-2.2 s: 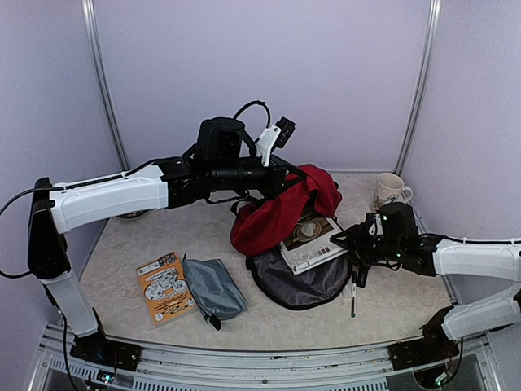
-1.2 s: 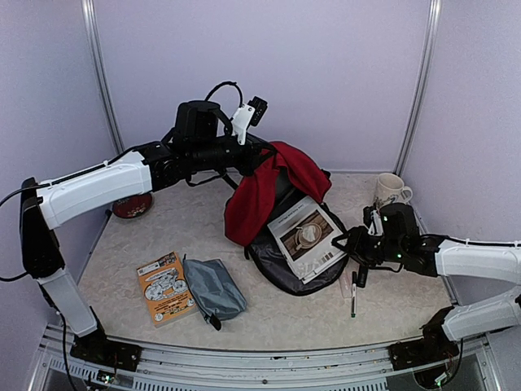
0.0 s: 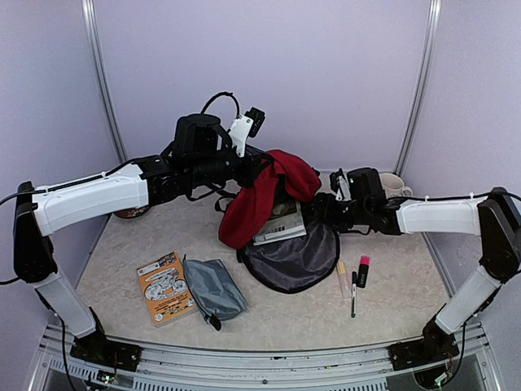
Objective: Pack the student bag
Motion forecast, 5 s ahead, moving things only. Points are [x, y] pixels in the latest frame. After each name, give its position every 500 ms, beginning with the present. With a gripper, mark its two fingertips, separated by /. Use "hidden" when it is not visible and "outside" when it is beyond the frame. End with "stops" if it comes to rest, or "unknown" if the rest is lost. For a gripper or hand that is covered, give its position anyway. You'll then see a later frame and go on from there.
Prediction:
red backpack: [280, 222] [275, 229] [273, 234] [264, 233] [263, 232] [262, 232] [261, 232] [265, 230] [282, 218] stops
orange paperback book: [167, 288] [167, 288] [167, 288] [167, 288] [167, 288] [167, 288] [167, 288] [172, 290] [191, 297] [195, 299] [196, 298]
gray pencil case: [213, 290] [213, 290] [213, 290] [213, 290] [213, 290] [213, 290] [216, 290] [239, 291] [284, 286] stops
robot's left gripper: [270, 158]/[272, 159] [270, 171]/[271, 172] [253, 197]/[278, 211] [200, 218]/[234, 222] [231, 232]/[262, 248] [162, 220]/[192, 213] [133, 276]/[157, 260] [145, 275]/[168, 261] [168, 289]/[192, 281] [172, 292]/[194, 284] [174, 293]/[192, 285]
robot's right gripper: [302, 208]/[318, 217] [310, 228]/[325, 232] [296, 251]/[310, 253] [298, 265]/[313, 265] [292, 272]/[307, 270] [218, 286]/[234, 278] [193, 297]/[214, 281] [253, 295]/[271, 282] [236, 293]/[256, 279] [203, 305]/[224, 297] [203, 304]/[222, 303]

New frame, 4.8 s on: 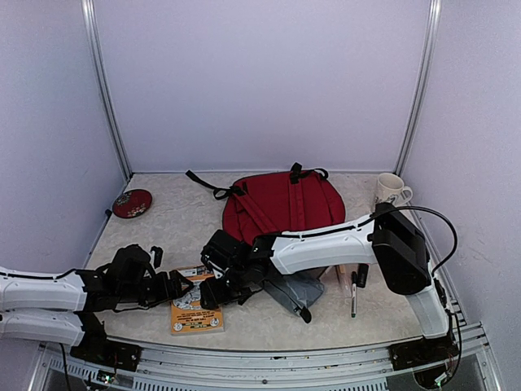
orange paperback book: [196, 299] [195, 295] [189, 293] [202, 247] [217, 228] [226, 224] [224, 177] [246, 163] [279, 174] [369, 167] [367, 186]
robot's left gripper: [173, 294]/[192, 286] [174, 293]/[192, 285] [168, 292]/[187, 286] [176, 263]/[196, 257] [206, 249]/[212, 255] [224, 246]/[225, 249] [222, 200]/[222, 205] [252, 194]/[253, 200] [256, 181]/[272, 208] [274, 218]/[302, 239] [284, 240]/[292, 249]
robot's right gripper: [202, 306]/[223, 301] [207, 297]/[216, 299] [200, 292]/[202, 293] [215, 259]/[217, 259] [241, 234]/[242, 232] [261, 235]/[265, 220] [275, 245]/[275, 212] [282, 224]/[275, 191] [294, 203]/[293, 198] [378, 189]/[383, 190] [379, 205]/[385, 204]

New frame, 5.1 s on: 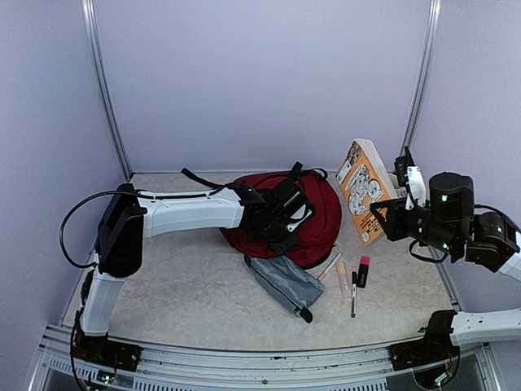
red backpack: [282, 218] [275, 203] [274, 197] [272, 200] [273, 209] [269, 209] [266, 213] stops
white book with coffee cup cover: hidden [274, 204] [271, 203] [267, 211] [266, 223] [264, 222] stops
orange paperback book: [366, 191] [338, 211] [303, 256] [282, 220] [265, 210] [262, 210] [264, 212] stops
gray pencil case: [286, 284] [286, 283] [285, 284] [286, 284] [293, 292] [294, 292] [294, 292] [296, 292] [299, 292] [301, 292] [288, 289]
robot's left gripper: [286, 242]/[286, 243] [271, 157]/[271, 158] [269, 147]/[270, 147] [260, 152]/[261, 152] [268, 167]/[268, 168] [246, 167]/[246, 167] [245, 172]/[245, 172] [244, 175]/[244, 175] stops
robot's right gripper: [373, 205]/[379, 205] [350, 222]/[354, 220] [314, 259]/[318, 259] [292, 218]/[295, 220] [279, 201]/[283, 204] [263, 207]/[282, 217] [280, 235]/[299, 231] [265, 310]/[289, 290] [281, 299]/[302, 283] [285, 308]/[311, 284] [299, 303]/[299, 303]

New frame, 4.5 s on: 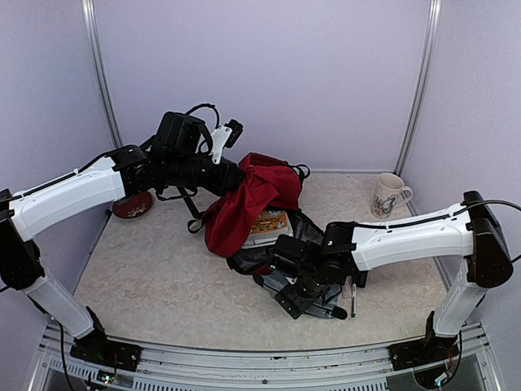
red backpack: [264, 215] [262, 214] [258, 217] [254, 220] [254, 221] [255, 221] [254, 220] [251, 218] [251, 218] [251, 218] [249, 209]
white book with coffee cup cover: [263, 223] [262, 223] [258, 224] hidden hidden [254, 226] [252, 225] [251, 226] [251, 226] [251, 226] hidden
orange paperback book: [264, 214] [262, 214] [257, 216] [252, 218] hidden hidden [250, 218] hidden [250, 220] stops
gray pencil case: [301, 292] [287, 289] [272, 247] [256, 227] [247, 230] [251, 222] hidden [255, 212] stops
robot's left gripper: [242, 176]/[243, 176] [240, 175]/[240, 176] [236, 171]/[236, 171] [233, 166]/[233, 167] [233, 167]/[233, 167] [235, 170]/[235, 170] [237, 172]/[237, 172] [232, 165]/[232, 165] [232, 164]/[232, 164] [232, 164]/[232, 164] [229, 158]/[229, 158]
robot's right gripper: [285, 308]/[311, 284] [299, 303]/[299, 303] [281, 245]/[281, 245] [266, 221]/[266, 221] [239, 244]/[239, 244] [268, 221]/[268, 221] [263, 215]/[263, 194] [255, 242]/[261, 207] [254, 293]/[261, 257] [265, 287]/[266, 280] [269, 234]/[269, 234]

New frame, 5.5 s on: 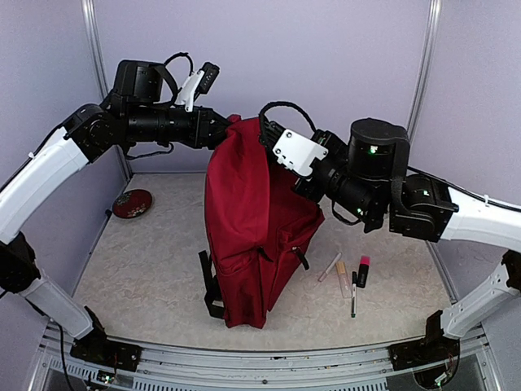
red backpack: [256, 220] [252, 240] [250, 233] [247, 224] [245, 224] [244, 222] [247, 221] [257, 218] [258, 216] [252, 211] [258, 210]
robot's left gripper: [233, 127]/[234, 127] [236, 143]/[258, 150] [209, 95]/[242, 105] [185, 189]/[217, 214] [192, 238]/[227, 263] [192, 234]/[222, 249] [190, 247]/[215, 257] [227, 243]/[244, 254] [233, 243]/[234, 244] [226, 231]/[228, 232] [227, 232]/[229, 233]
robot's right gripper: [287, 145]/[287, 145] [278, 156]/[278, 156] [280, 154]/[280, 154] [290, 147]/[290, 147] [288, 149]/[288, 149] [289, 149]/[289, 149] [291, 149]/[291, 149] [290, 150]/[290, 150] [278, 174]/[294, 151] [273, 239]/[269, 199] [277, 244]/[268, 223]

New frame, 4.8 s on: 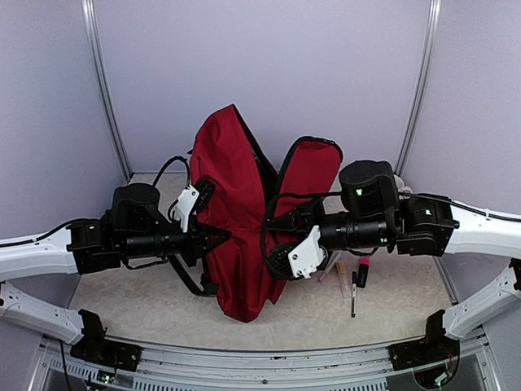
red backpack: [257, 210] [259, 210] [260, 211] [261, 212] [258, 216] [257, 219] [250, 216] [243, 212] stops
robot's left gripper: [227, 231]/[228, 233] [230, 232]/[231, 233] [230, 232]/[232, 234] [233, 235]/[235, 237] [238, 240]/[239, 242] [239, 243]/[240, 246] [202, 193]/[228, 220] [190, 128]/[217, 141] [220, 166]/[252, 175] [235, 176]/[236, 176] [218, 187]/[219, 187]
robot's right gripper: [271, 250]/[263, 226] [277, 242]/[267, 230] [271, 235]/[262, 229] [267, 225]/[267, 225] [253, 198]/[253, 198] [260, 144]/[260, 144] [256, 128]/[256, 128] [243, 119]/[243, 119] [239, 120]/[239, 120] [244, 116]/[244, 116] [299, 108]/[299, 108]

